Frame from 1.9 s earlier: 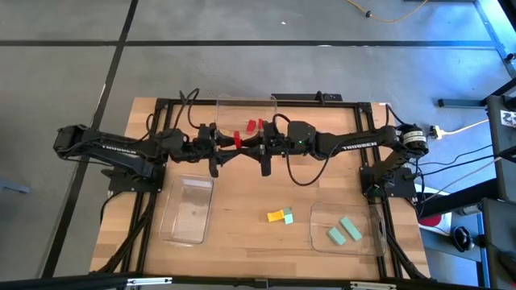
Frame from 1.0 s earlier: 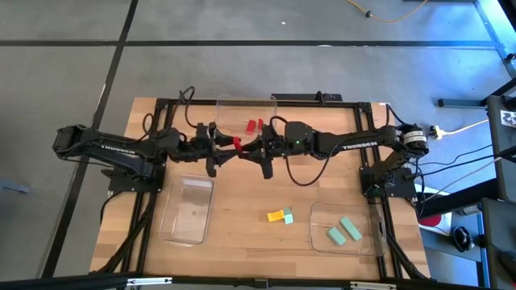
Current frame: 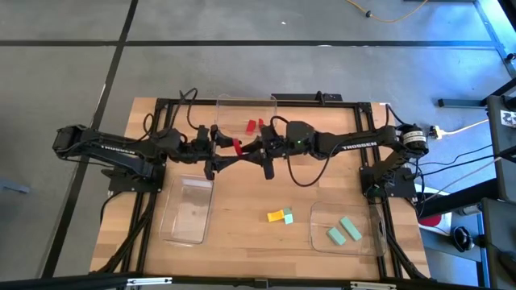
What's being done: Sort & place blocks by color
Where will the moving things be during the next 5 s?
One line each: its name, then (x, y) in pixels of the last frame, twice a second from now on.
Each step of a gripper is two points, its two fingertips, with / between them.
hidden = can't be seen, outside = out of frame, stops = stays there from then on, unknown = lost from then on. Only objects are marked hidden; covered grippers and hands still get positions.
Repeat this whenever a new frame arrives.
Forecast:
long red block: (238, 147) (238, 147) (232, 145) (222, 143) (212, 142) (212, 143) (210, 143) (211, 146) (212, 148) (213, 150) (219, 140)
robot's left gripper: (242, 143)/(241, 157) (241, 141)/(241, 150) (238, 141)/(239, 145) (217, 135)/(217, 139) (214, 136)/(214, 141) (213, 137)/(213, 141) (213, 137)/(212, 141) (213, 139)/(212, 143) (214, 143)/(213, 147) (215, 144)/(214, 148) (231, 137)/(233, 141)
robot's right gripper: (238, 157)/(238, 152) (239, 156)/(239, 151) (241, 159)/(241, 148) (271, 157)/(272, 145) (283, 153)/(284, 143) stops

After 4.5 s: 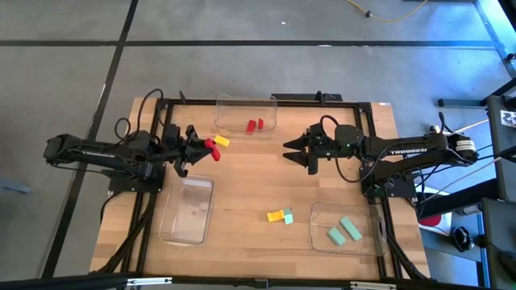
long red block: (213, 150) (219, 140) (225, 130) (231, 120) stops
robot's left gripper: (215, 144)/(214, 148) (231, 137)/(233, 141) (241, 109)/(244, 112) (234, 115)/(237, 118) (228, 113)/(235, 118) (229, 97)/(239, 104) (227, 114)/(231, 123) (219, 135)/(219, 146) (219, 140)/(218, 151) (220, 142)/(218, 154) (220, 143)/(222, 154)

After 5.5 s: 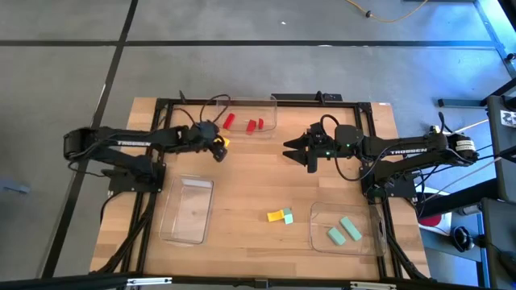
yellow rectangular block: (222, 140) (222, 140) (223, 139) (228, 143) (234, 148) (235, 149) (236, 150) (234, 162) hidden (225, 176) (225, 177)
robot's left gripper: (219, 138)/(224, 143) (222, 139)/(222, 139) (221, 139)/(221, 139) (219, 147)/(219, 147) (217, 161)/(217, 161) (231, 151)/(231, 151) (241, 149)/(241, 149) (233, 158)/(233, 158) (227, 178)/(227, 178) (234, 166)/(234, 166) (233, 160)/(229, 167)

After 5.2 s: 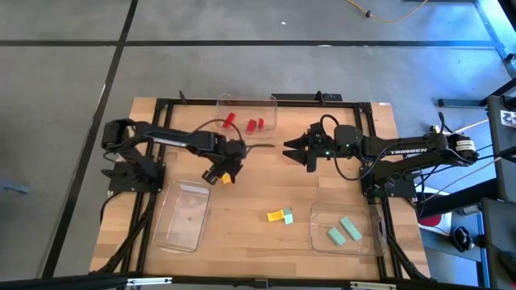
yellow rectangular block: (226, 177) (223, 177) (223, 177) (223, 177) (223, 177) (223, 177) (223, 177) (223, 177) (224, 176) (237, 156) (245, 144)
robot's left gripper: (231, 164)/(225, 172) (226, 168)/(218, 175) (227, 169)/(219, 175) (225, 169)/(218, 175) (225, 170)/(218, 176) (223, 170)/(216, 176) (225, 170)/(217, 176) (226, 172)/(218, 178) (228, 173)/(222, 178) (236, 159)/(234, 165) (246, 138)/(246, 144)

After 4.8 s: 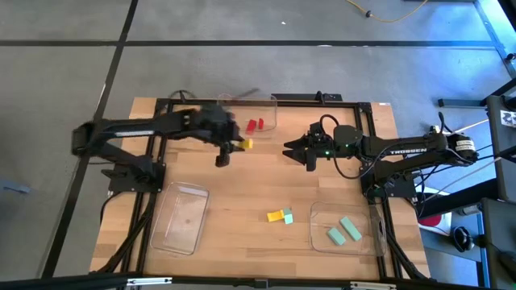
yellow rectangular block: (245, 144) (245, 143) (245, 151) (212, 188) hidden (187, 220) stops
robot's left gripper: (244, 144)/(244, 150) (245, 144)/(246, 150) (245, 145)/(246, 151) (214, 189)/(213, 195) (185, 212)/(184, 218) (185, 211)/(183, 220) (189, 208)/(185, 221) (225, 140)/(228, 153) (239, 138)/(239, 147) (238, 137)/(239, 146) (237, 133)/(236, 143)
robot's right gripper: (283, 152)/(284, 145) (283, 154)/(283, 143) (283, 154)/(283, 142) (283, 155)/(284, 143) (283, 155)/(284, 143) (283, 155)/(284, 143) (283, 155)/(284, 143) (283, 155)/(284, 144) (283, 151)/(285, 143) (310, 138)/(324, 137) (308, 140)/(321, 142)

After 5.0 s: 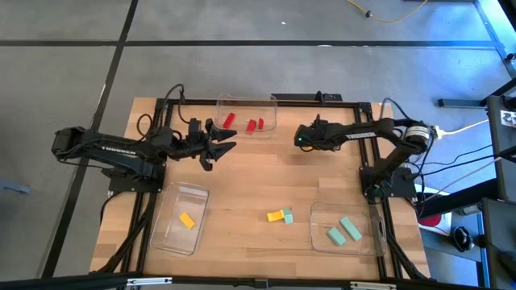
long yellow block: (310, 139) hidden hidden (293, 142) (278, 139) (266, 145) (256, 149) (256, 148) (236, 143) (220, 149) (218, 154)
robot's left gripper: (237, 133)/(236, 143) (237, 133)/(236, 143) (236, 131)/(236, 140) (237, 131)/(238, 141) (238, 135)/(238, 144) (249, 140)/(250, 149) (260, 143)/(260, 153) (260, 145)/(260, 150) (243, 139)/(243, 144) (222, 145)/(222, 151) (222, 144)/(221, 150)
robot's right gripper: (308, 140)/(321, 142) (311, 149)/(319, 148) (311, 156)/(316, 154) (297, 147)/(297, 145) (282, 149)/(282, 143) (269, 153)/(269, 147) (257, 158)/(257, 153) (257, 157)/(258, 151) (272, 161)/(276, 146) (296, 152)/(296, 138) (298, 152)/(297, 135)

